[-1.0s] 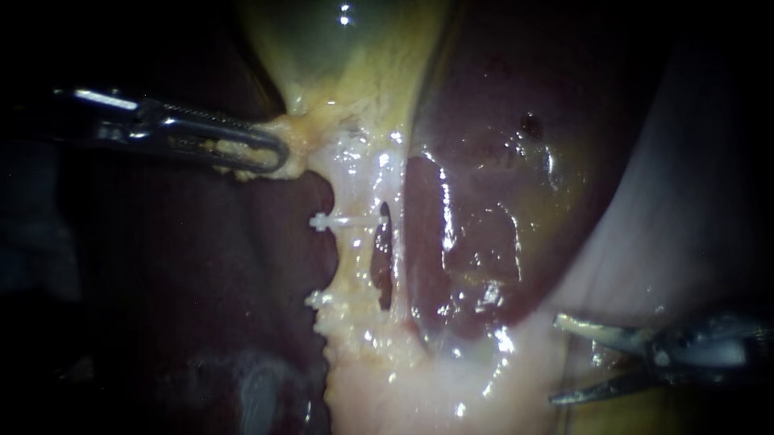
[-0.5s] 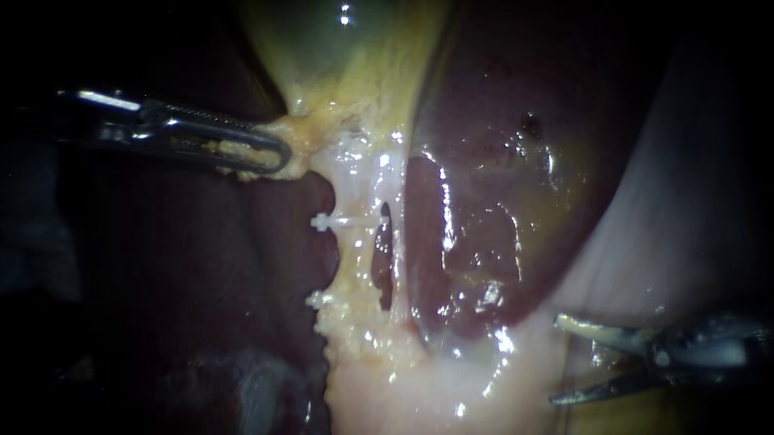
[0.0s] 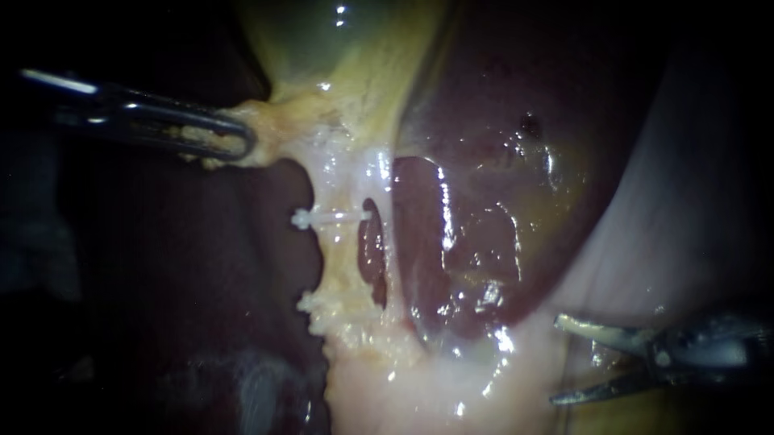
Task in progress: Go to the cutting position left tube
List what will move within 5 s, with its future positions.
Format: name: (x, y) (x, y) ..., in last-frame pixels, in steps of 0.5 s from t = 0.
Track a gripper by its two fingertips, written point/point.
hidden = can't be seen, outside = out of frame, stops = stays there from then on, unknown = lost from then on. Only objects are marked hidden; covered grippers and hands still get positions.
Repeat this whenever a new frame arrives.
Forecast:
pale tube with white clips: (341, 244) (321, 232) stops
thin pinkish tube: (391, 243) (374, 232) (375, 233) (375, 233) (375, 233) (374, 233) (371, 233) (369, 233) (364, 233) (363, 233) (371, 234)
left gripper: (255, 139)/(249, 152) (226, 111)/(220, 124) (229, 116)/(223, 129) stops
right gripper: (556, 319)/(549, 400) (558, 317)/(550, 398) (474, 302)/(466, 382) (388, 255)/(375, 330) (354, 254)/(340, 321) (354, 238)/(340, 301) (347, 230)/(337, 291) (343, 232)/(340, 286) (340, 236)/(330, 283) (310, 233)/(293, 277) (269, 228)/(264, 274)

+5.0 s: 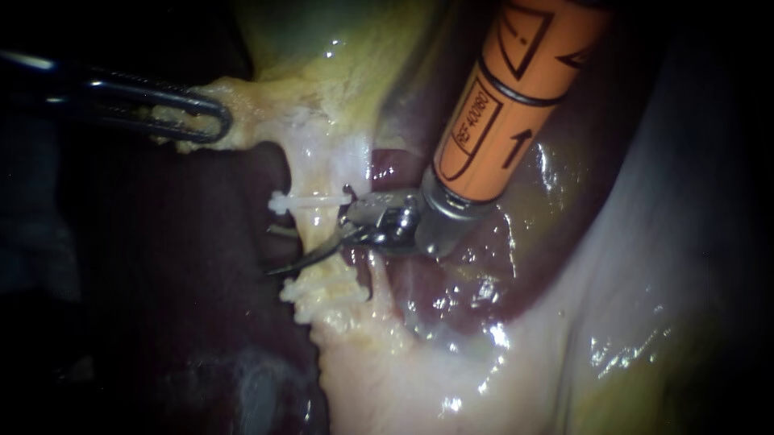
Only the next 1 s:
pale tube with white clips: (316, 236) (295, 242) (281, 245)
thin pinkish tube: (371, 234) (359, 238) (351, 240)
right gripper: (269, 228)/(264, 274) (233, 244)/(231, 292) (211, 249)/(208, 300)

